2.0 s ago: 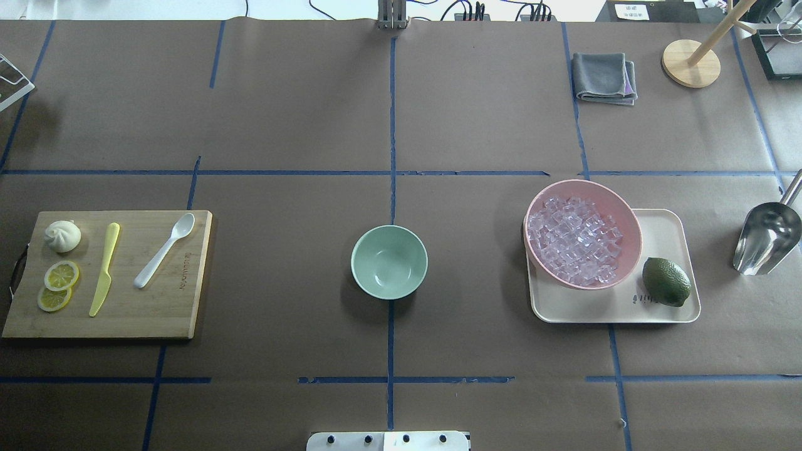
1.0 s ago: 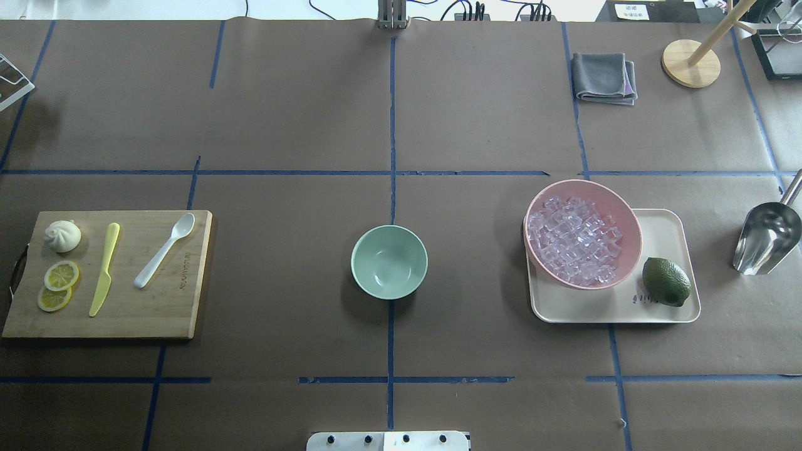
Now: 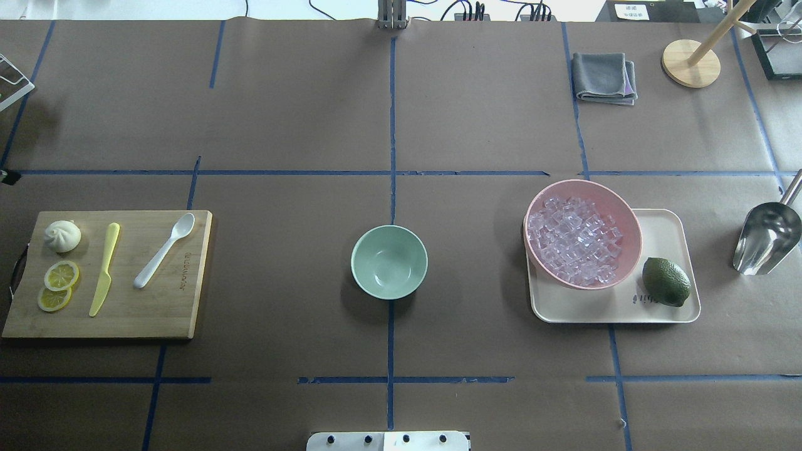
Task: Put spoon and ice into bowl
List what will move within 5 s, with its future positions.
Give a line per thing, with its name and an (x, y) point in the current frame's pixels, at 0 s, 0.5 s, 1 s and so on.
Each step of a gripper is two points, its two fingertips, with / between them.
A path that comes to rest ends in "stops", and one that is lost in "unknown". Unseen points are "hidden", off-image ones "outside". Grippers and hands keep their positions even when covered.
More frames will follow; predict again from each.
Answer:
white plastic spoon: (165, 248) (165, 248) (165, 248) (165, 248) (165, 248) (164, 248) (161, 248) (166, 251) (188, 254) (268, 259) (336, 264)
robot's left gripper: outside/(19, 181) (95, 192)/(118, 226) (136, 219)/(165, 250) (143, 222)/(175, 250) (150, 228)/(180, 256) (154, 237)/(182, 263) (158, 245)/(176, 262) (167, 253)/(172, 258) (177, 253)/(182, 258) (253, 240)/(259, 245) (343, 269)/(350, 273)

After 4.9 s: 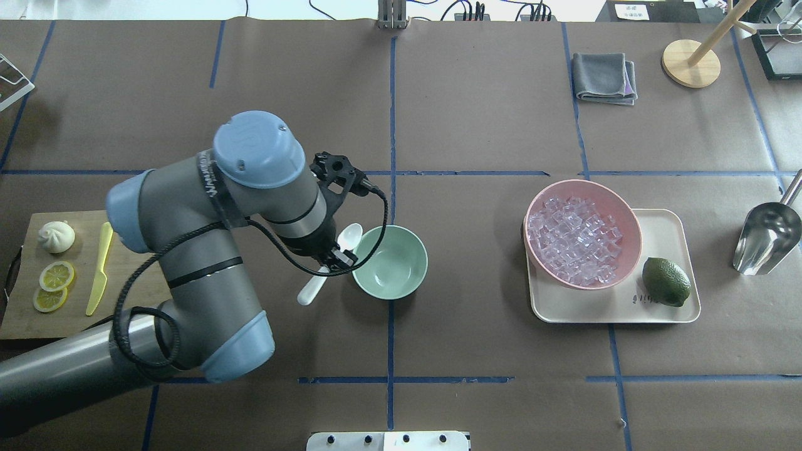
white plastic spoon: (331, 263) (354, 266) (376, 269) stops
robot's left gripper: (325, 263)/(332, 267) (372, 279)/(380, 283) (366, 267)/(400, 285) (333, 243)/(376, 266) (224, 197)/(264, 227) (61, 153)/(112, 174) outside outside outside outside outside
robot's right gripper: outside outside outside outside outside outside (758, 173)/outside (682, 177)/(732, 168) (596, 204)/(647, 195) (562, 224)/(605, 211) (562, 234)/(595, 212)

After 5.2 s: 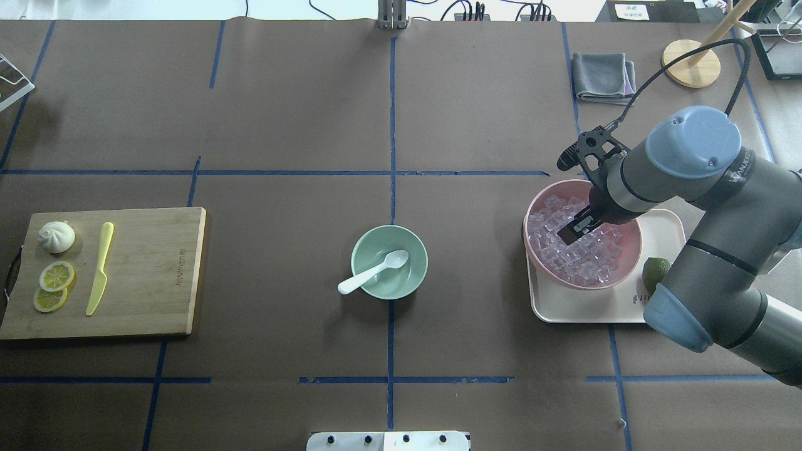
clear ice cube: (580, 247) (580, 247) (580, 247) (580, 246) (558, 239) (515, 234) hidden hidden hidden (385, 261) (385, 261)
robot's right gripper: (566, 236)/(596, 214) (577, 244)/(603, 222) (575, 247)/(596, 230) (581, 244)/(590, 238) (569, 239)/(579, 235) (497, 237)/(509, 239) (420, 249)/(432, 251) (380, 252)/(391, 255) (381, 252)/(392, 255) (366, 241)/(404, 251) (403, 180)/(453, 189)

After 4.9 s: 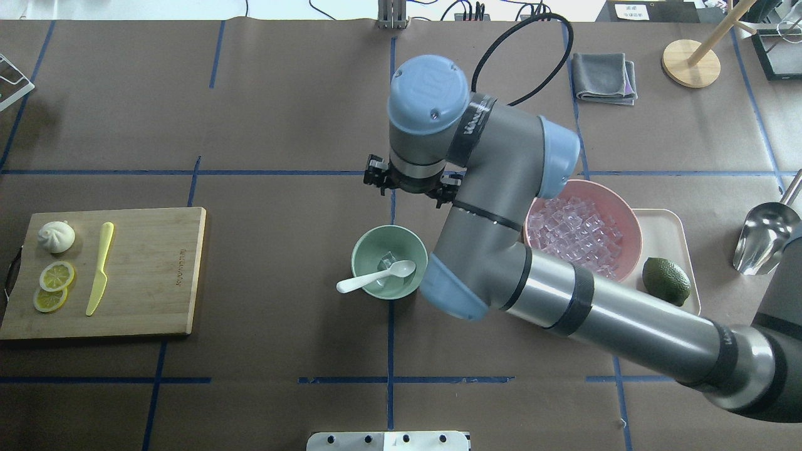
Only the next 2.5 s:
robot's right gripper: (387, 193)/(437, 205) (494, 134)/(545, 136) (659, 125)/(709, 118) outside outside outside

